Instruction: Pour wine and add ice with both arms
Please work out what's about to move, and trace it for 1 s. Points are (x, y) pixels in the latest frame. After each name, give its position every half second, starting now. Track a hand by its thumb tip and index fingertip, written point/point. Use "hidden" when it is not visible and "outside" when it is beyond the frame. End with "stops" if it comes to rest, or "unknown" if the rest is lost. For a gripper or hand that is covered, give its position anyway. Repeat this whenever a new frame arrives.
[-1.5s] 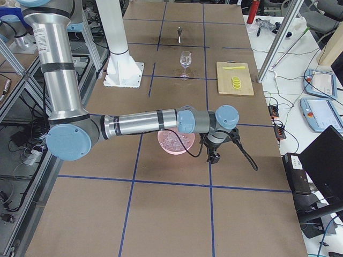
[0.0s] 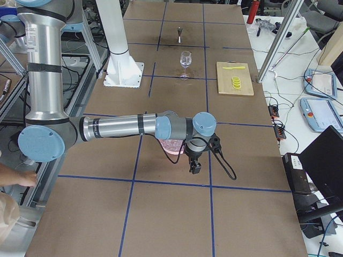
human hand: (34, 173)/(37, 179) outside (70, 102)/(74, 107)

